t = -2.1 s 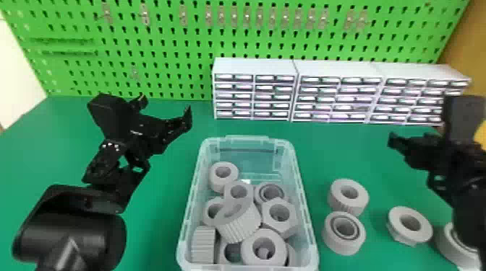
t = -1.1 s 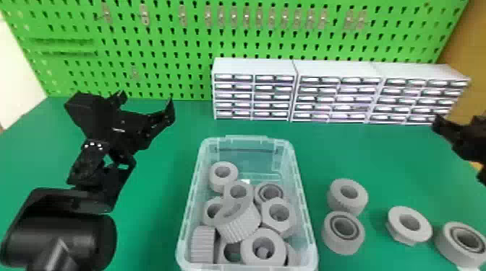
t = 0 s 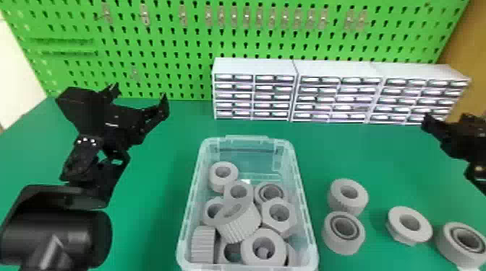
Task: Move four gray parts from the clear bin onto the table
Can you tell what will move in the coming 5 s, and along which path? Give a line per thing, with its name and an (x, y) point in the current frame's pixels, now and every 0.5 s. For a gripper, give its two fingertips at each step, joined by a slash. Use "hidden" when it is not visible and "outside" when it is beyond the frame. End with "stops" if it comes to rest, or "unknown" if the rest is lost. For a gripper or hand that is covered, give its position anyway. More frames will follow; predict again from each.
robot's left gripper: (123, 85)/(167, 93) (123, 86)/(167, 94) (117, 87)/(162, 95) (113, 88)/(158, 95) stops
robot's right gripper: (428, 113)/(461, 114) (441, 114)/(474, 116) (441, 110)/(474, 111) (439, 108)/(472, 109) (437, 107)/(470, 107) (438, 105)/(472, 105) (438, 107)/(472, 107) (438, 105)/(472, 104) (435, 103)/(468, 103) stops

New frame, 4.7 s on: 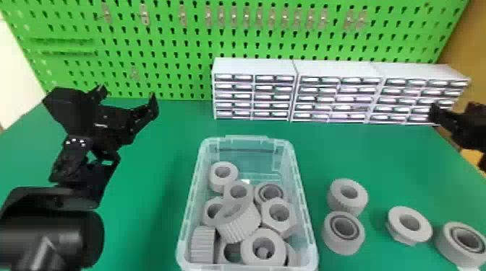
robot's right gripper: (434, 103)/(468, 102) (434, 104)/(467, 103) (434, 106)/(467, 105) (433, 105)/(466, 104) (433, 105)/(466, 104) (433, 104)/(466, 104) (432, 103)/(465, 103) (431, 103)/(464, 103) (430, 103)/(463, 103) (419, 101)/(451, 101) (417, 100)/(448, 99)

